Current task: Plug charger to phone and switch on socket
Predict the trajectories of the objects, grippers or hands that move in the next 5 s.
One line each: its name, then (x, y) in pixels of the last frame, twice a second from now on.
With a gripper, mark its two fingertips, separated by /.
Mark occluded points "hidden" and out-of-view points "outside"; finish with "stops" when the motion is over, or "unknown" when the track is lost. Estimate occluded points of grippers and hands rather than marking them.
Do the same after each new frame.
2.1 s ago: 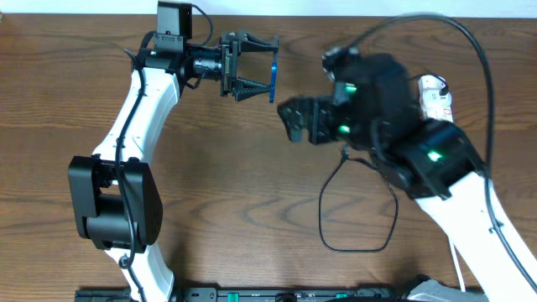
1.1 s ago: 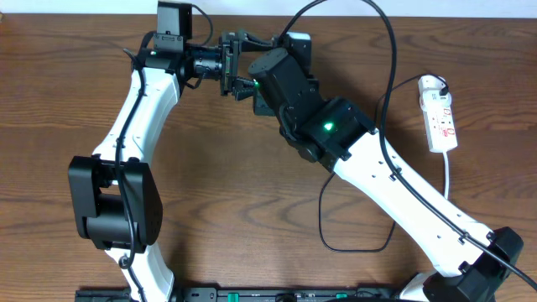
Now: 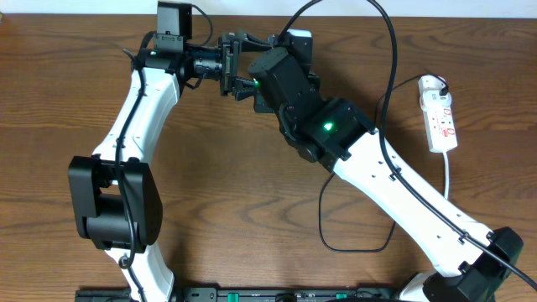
blue Galaxy smartphone: hidden hidden (284, 60) (280, 63) (277, 65) (277, 62) (277, 60) (274, 60) (260, 73) (255, 76) (255, 76)
robot's left gripper: (272, 82)/(276, 49) (271, 86)/(276, 44) (272, 82)/(275, 49) (273, 75)/(275, 56) (274, 71)/(274, 61) (273, 66)/(273, 64) (273, 61)/(273, 59) (268, 54)/(268, 53) (253, 72)/(254, 71) stops
robot's right gripper: (272, 77)/(272, 77) (280, 72)/(280, 72) (286, 67)/(286, 67) (281, 70)/(281, 70) (281, 76)/(281, 76) (276, 72)/(277, 77) (278, 61)/(287, 88) (344, 58)/(376, 96) (341, 132)/(379, 149) (336, 159)/(359, 170) (340, 160)/(356, 169)

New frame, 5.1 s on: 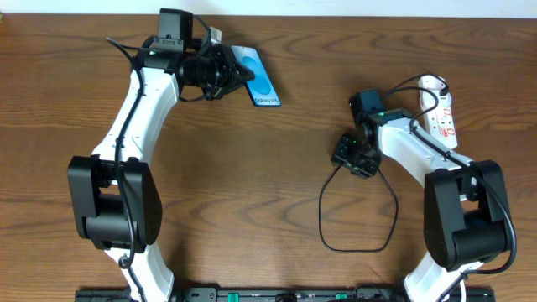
blue Galaxy smartphone: (255, 76) (255, 76) (255, 76) (255, 76) (255, 76) (274, 49) (281, 41) (288, 41) (293, 37) (292, 35) (291, 32)
black charger cable: (374, 172) (374, 172) (374, 172) (374, 172) (374, 171) (365, 163) (357, 156) (350, 151) (345, 146) stops
robot's left gripper: (251, 75)/(252, 75) (251, 75)/(252, 75) (251, 75)/(252, 75) (251, 75)/(252, 75) (251, 75)/(252, 75) (268, 48)/(269, 47) (275, 40)/(275, 39) (286, 46)/(286, 46) (288, 35)/(288, 35) (287, 35)/(287, 34) (284, 32)/(284, 32)
robot's right gripper: (337, 158)/(353, 167) (339, 160)/(349, 166) (340, 159)/(347, 163) (341, 159)/(346, 162) (342, 158)/(343, 158) (316, 134)/(316, 134) (300, 126)/(300, 126) (287, 123)/(287, 123) (283, 114)/(283, 114) (286, 109)/(286, 109) (286, 108)/(286, 108)

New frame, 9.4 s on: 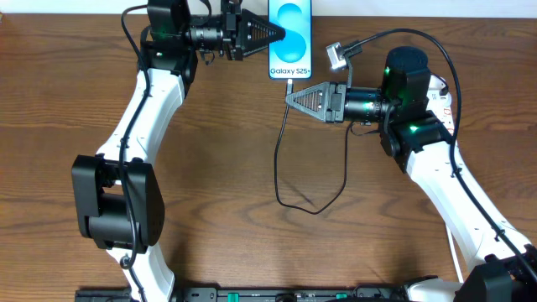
blue Galaxy smartphone: (289, 32) (289, 32) (289, 32) (289, 33) (290, 34) (290, 34) (289, 33) (288, 31) (285, 31) (279, 30) (279, 58)
robot's left gripper: (283, 33)/(283, 32) (283, 33)/(283, 32) (283, 33)/(283, 33) (283, 34)/(284, 34) (283, 35)/(284, 34) (283, 35)/(284, 35) (283, 35)/(283, 34) (282, 34)/(282, 33) (282, 34)/(282, 33) (275, 33)/(275, 32) (272, 57)/(273, 56)
robot's right gripper: (284, 103)/(284, 103) (284, 103)/(284, 103) (284, 103)/(284, 103) (284, 103)/(284, 103) (285, 104)/(285, 104) (287, 103)/(287, 103) (287, 102)/(287, 102) (287, 99)/(287, 99) (287, 99)/(287, 99) (286, 95)/(292, 103) (301, 117)/(323, 134)

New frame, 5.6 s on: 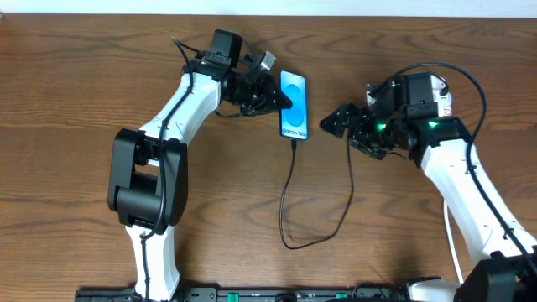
blue Galaxy smartphone: (294, 105) (291, 118) (293, 127) (291, 130) (289, 132) stops
black charger cable: (342, 168) (343, 173) (346, 177) stops
robot's left gripper: (289, 104)/(290, 104) (289, 125)/(290, 125) (290, 128)/(291, 128) (285, 132)/(290, 130) (279, 133)/(293, 129) (254, 132)/(282, 127) (204, 78)/(244, 78) (198, 81)/(240, 80) stops
robot's right gripper: (322, 123)/(348, 139) (322, 124)/(346, 138) (323, 124)/(348, 138) (326, 127)/(354, 143) (331, 132)/(362, 149) (351, 141)/(386, 161) (407, 122)/(443, 150) (476, 106)/(506, 141) (469, 107)/(496, 139) (466, 102)/(489, 134) (463, 103)/(485, 135)

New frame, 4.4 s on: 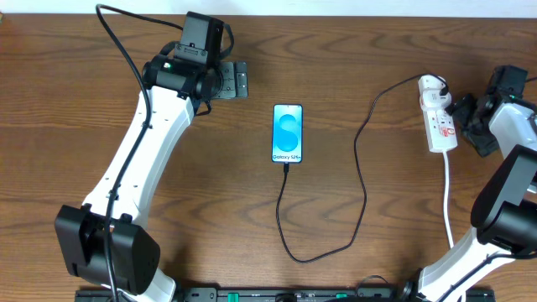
robot's right gripper: (466, 104)/(489, 136) (466, 101)/(487, 134) (462, 105)/(483, 137) (459, 101)/(478, 134) (458, 102)/(477, 135) (458, 102)/(477, 135) (457, 102)/(476, 135) (457, 102)/(475, 135) (450, 107)/(469, 140) (470, 121)/(492, 159) (447, 150)/(479, 188)

